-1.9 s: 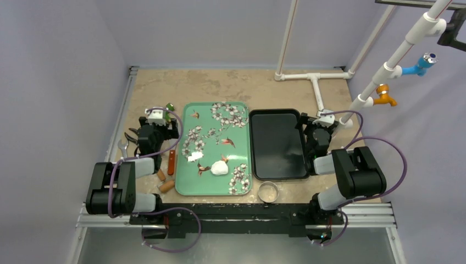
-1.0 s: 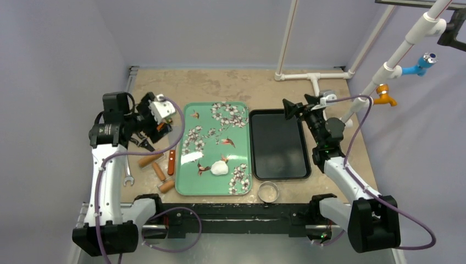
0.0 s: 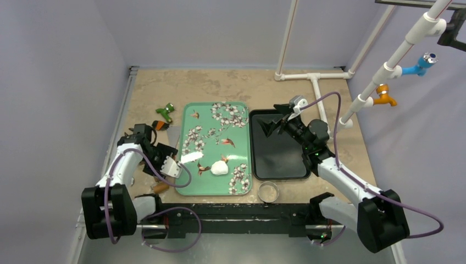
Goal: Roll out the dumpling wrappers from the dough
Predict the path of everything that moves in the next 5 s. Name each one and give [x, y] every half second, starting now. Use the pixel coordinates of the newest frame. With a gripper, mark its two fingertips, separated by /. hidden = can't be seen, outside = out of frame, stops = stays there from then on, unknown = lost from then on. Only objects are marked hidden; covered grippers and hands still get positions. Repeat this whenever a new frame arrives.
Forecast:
wooden dough roller: [154, 172] [153, 173] [155, 172] [154, 174] [159, 163] [175, 149] [181, 141] [182, 139] [198, 137] [217, 151] [225, 159]
left gripper: [175, 151]/[158, 178] [173, 154]/[155, 181] [170, 157]/[154, 181] [162, 167]/[156, 177] [166, 159]/[162, 168] [178, 145]/[178, 153] [180, 137]/[182, 145] [180, 135]/[183, 143] [172, 116]/[181, 153] [177, 124]/[182, 154] [181, 130]/[184, 155]
right gripper: [261, 124]/[275, 105] [258, 124]/[273, 107] [257, 124]/[272, 108] [257, 124]/[272, 108] [257, 123]/[272, 108] [212, 132]/[225, 117] [193, 133]/[200, 119] [189, 131]/[193, 126] [199, 133]/[205, 136] [218, 147]/[223, 149] [225, 154]/[231, 156]

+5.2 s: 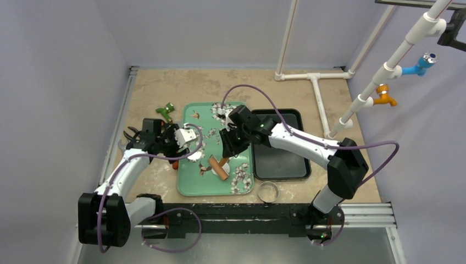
wooden dough roller: [225, 160] [221, 160] [219, 159] [223, 153] [223, 150] [224, 147] [228, 143] [230, 141] [233, 139] [232, 139] [228, 143]
green floral tray: [215, 149] [213, 148] [212, 146] [214, 145] [212, 144] [213, 141] [217, 137] stops
white dough: [221, 168] [217, 167] [215, 166] [217, 164] [215, 164] [216, 160] [220, 155] stops
left gripper: [182, 131]/[184, 155] [182, 132]/[184, 155] [182, 132]/[184, 155] [183, 134]/[182, 156] [182, 135]/[180, 156] [182, 135]/[180, 156] [186, 124]/[181, 143] [191, 113]/[184, 130] [191, 109]/[186, 126] [192, 101]/[187, 119] [194, 100]/[189, 119]
right gripper: [224, 155]/[229, 157] [220, 155]/[226, 157] [218, 154]/[224, 156] [221, 148]/[227, 150] [221, 145]/[227, 148] [223, 142]/[229, 144] [228, 137]/[234, 139] [230, 136]/[236, 138] [231, 135]/[237, 137] [230, 135]/[236, 138] [227, 138]/[233, 140]

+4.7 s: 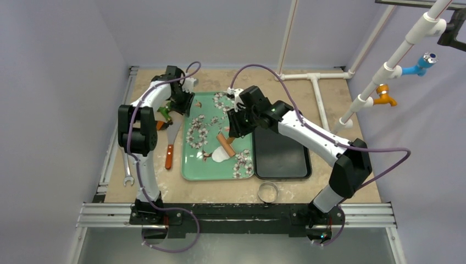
wooden dough roller: [231, 139] [227, 146] [223, 147] [219, 147] [220, 145] [216, 146] [212, 146] [216, 142] [224, 136] [228, 133] [221, 138]
left gripper: [193, 98]/[188, 116] [194, 102]/[189, 120] [198, 137]/[191, 151] [199, 173]/[192, 181] [199, 172]/[194, 179] [200, 171]/[196, 178] [200, 171]/[196, 178] [200, 171]/[196, 178] [199, 169]/[194, 175] stops
right gripper: [229, 136]/[235, 138] [226, 139]/[232, 142] [223, 141]/[228, 143] [218, 141]/[224, 143] [219, 140]/[225, 142] [215, 140]/[221, 143] [211, 140]/[217, 142] [216, 136]/[221, 138] [223, 131]/[229, 133] [226, 129]/[232, 131] [220, 134]/[226, 135]

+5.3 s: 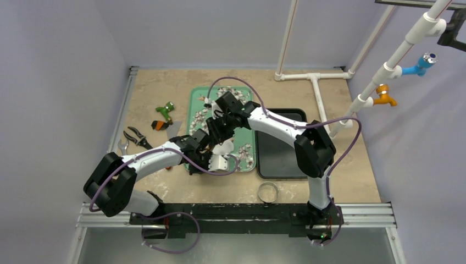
wooden dough roller: [211, 144] [220, 138] [229, 132] [236, 130] [244, 127] [237, 128] [224, 135] [240, 124] [242, 121] [230, 129] [249, 122]
right gripper: [210, 141]/[216, 143] [218, 135]/[224, 135] [225, 130]/[232, 130] [232, 128]/[239, 127] [240, 127]/[246, 125] [233, 129]/[240, 127] [222, 133]/[228, 133] [236, 125]/[243, 123] [237, 122]/[244, 120] [227, 129]/[233, 128] [247, 122]/[253, 120]

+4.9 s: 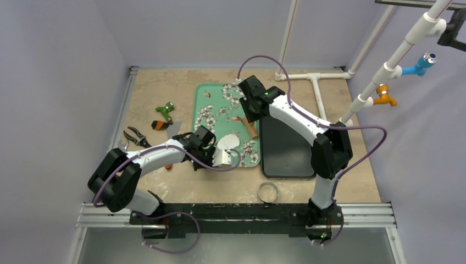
wooden dough roller: [250, 121] [242, 126] [234, 130] [237, 128] [251, 120] [230, 131] [238, 126] [245, 120] [232, 123] [230, 127] [247, 118]
right gripper: [248, 121]/[254, 120] [240, 125]/[246, 124] [232, 129]/[239, 128] [234, 127]/[241, 126] [248, 121]/[254, 119] [227, 130]/[233, 130] [235, 126]/[242, 125] [242, 120]/[248, 119] [229, 123]/[235, 122] [227, 125]/[233, 125] [243, 118]/[250, 116]

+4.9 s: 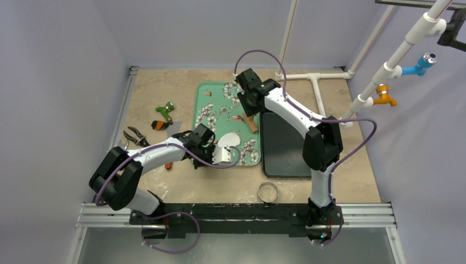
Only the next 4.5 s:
wooden dough roller: [250, 116] [222, 132] [226, 131] [224, 132] [217, 135] [212, 136] [213, 134] [219, 131] [222, 129] [225, 128]
right gripper: [247, 116]/[253, 114] [219, 131]/[226, 130] [223, 129]/[230, 129] [222, 129]/[228, 129] [216, 131]/[222, 131] [210, 133]/[217, 133] [211, 133]/[218, 132] [216, 131]/[222, 129] [219, 128]/[225, 127] [221, 126]/[228, 126]

